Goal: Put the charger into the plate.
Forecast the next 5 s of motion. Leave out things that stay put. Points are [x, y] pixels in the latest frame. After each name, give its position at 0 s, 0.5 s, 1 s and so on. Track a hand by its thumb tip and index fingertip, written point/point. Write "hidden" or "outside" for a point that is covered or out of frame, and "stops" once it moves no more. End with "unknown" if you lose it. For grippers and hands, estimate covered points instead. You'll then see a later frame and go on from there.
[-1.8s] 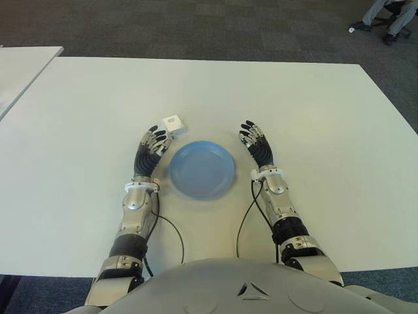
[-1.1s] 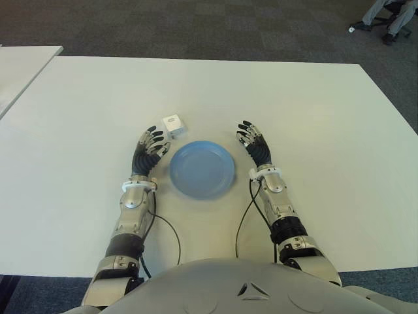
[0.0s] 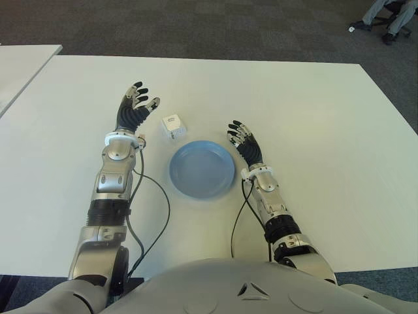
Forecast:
white charger: [174, 127] [174, 127] [174, 127] [175, 126] [175, 126] [175, 125] [175, 125] [176, 124] [173, 128] [170, 132] [168, 145]
left robot hand: [158, 98]/[142, 82] [165, 119]/[158, 95] [172, 139]/[174, 107] [172, 137]/[176, 110] [172, 135]/[179, 113] [172, 134]/[180, 115] [170, 135]/[177, 115] [167, 138]/[174, 117] [159, 150]/[168, 124] [153, 156]/[166, 132] [146, 171]/[161, 145]

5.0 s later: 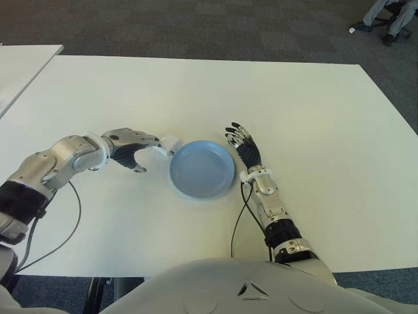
white charger: [168, 145] [158, 147] [148, 150] [138, 152] [133, 153] [137, 155] [143, 158] [150, 160] stops
left robot hand: [146, 171]/[161, 145] [137, 173]/[153, 147] [129, 176]/[145, 150] [120, 179]/[138, 152] [115, 180]/[133, 154] [118, 180]/[138, 153] [124, 180]/[145, 152] [130, 181]/[152, 152] [131, 181]/[154, 151] [137, 172]/[152, 143] [145, 162]/[148, 132]

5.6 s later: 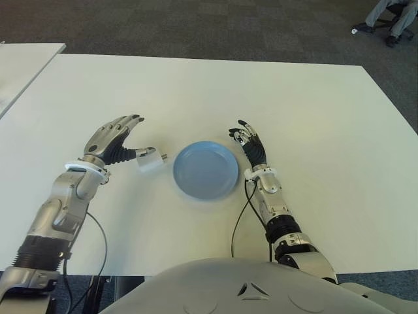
white charger: [150, 160] [150, 160] [150, 160] [150, 160] [150, 160] [150, 160] [149, 157] [148, 153] [148, 150] stops
left robot hand: [155, 150]/[144, 119] [161, 153]/[146, 129] [167, 158]/[151, 139] [165, 164]/[150, 144] [159, 172]/[147, 148] [155, 177]/[147, 150] [154, 174]/[147, 147] [154, 170]/[146, 143] [156, 164]/[149, 137] [159, 159]/[151, 133] [160, 154]/[152, 128]

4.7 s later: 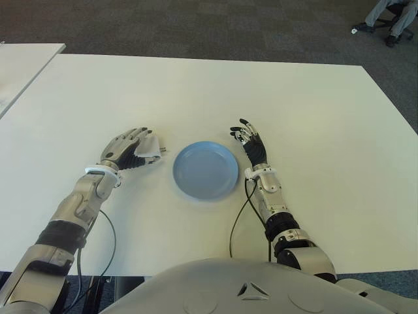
left robot hand: [160, 158]/[152, 132] [160, 152]/[152, 125] [160, 147]/[153, 119] [158, 148]/[153, 120] [155, 154]/[151, 126] [154, 156]/[151, 128] [153, 157]/[150, 130] [153, 159]/[151, 133] [152, 161]/[150, 136] stops

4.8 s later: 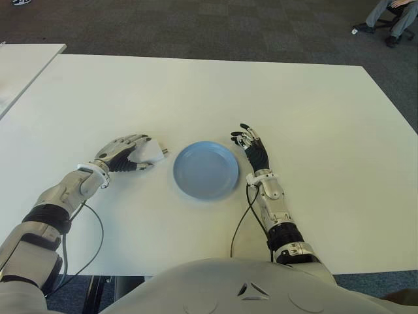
white charger: [150, 152] [151, 151] [151, 150] [152, 147] [157, 146] [158, 144] [158, 136] [166, 119] [180, 117] [194, 126] [202, 134]
left robot hand: [153, 165]/[151, 139] [154, 163]/[152, 137] [155, 161]/[152, 135] [157, 157]/[148, 133] [163, 156]/[149, 135] [164, 155]/[148, 133] [164, 148]/[147, 124] [174, 135]/[155, 107] [187, 134]/[168, 104] [200, 142]/[182, 111] [208, 150]/[191, 120]

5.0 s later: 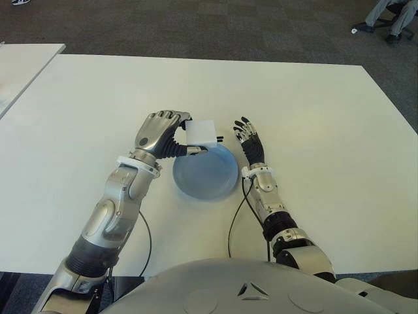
white charger: [202, 134] [203, 144] [202, 156] [196, 170] stops
left robot hand: [208, 150]/[191, 120] [209, 159]/[194, 130] [207, 168]/[196, 139] [202, 179]/[198, 147] [202, 185]/[199, 152] [200, 183]/[196, 152] [191, 163]/[182, 125] [178, 138]/[161, 91] [172, 134]/[155, 96] [170, 136]/[154, 109] [172, 144]/[157, 123]

